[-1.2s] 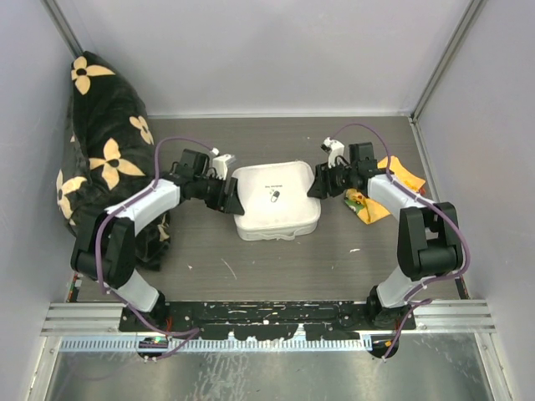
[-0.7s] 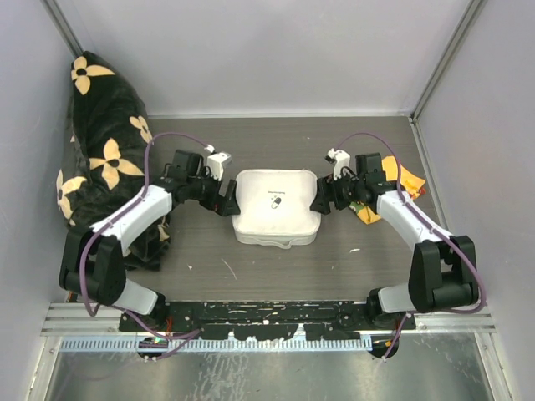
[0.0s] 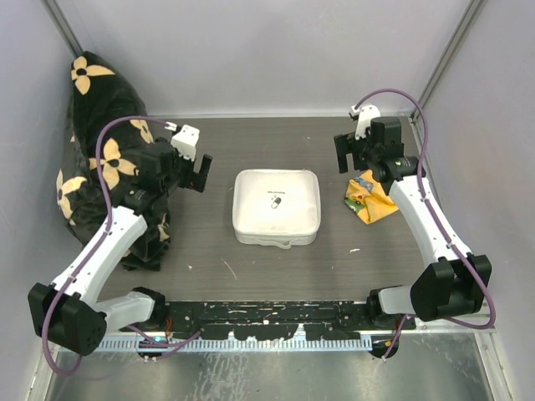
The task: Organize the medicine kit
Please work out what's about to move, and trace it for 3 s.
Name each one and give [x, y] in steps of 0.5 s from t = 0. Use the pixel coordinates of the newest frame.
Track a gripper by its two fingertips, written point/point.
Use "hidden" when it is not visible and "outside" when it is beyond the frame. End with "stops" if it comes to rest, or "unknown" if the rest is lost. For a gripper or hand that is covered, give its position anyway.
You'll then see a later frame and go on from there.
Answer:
robot's left gripper: [176, 160]/[206, 172] [167, 150]/[199, 163] [170, 166]/[201, 179] [164, 163]/[196, 178] [162, 168]/[194, 182] stops
robot's right gripper: [340, 160]/[369, 152] [341, 162]/[372, 153] [348, 170]/[380, 162] [355, 166]/[389, 158] stops

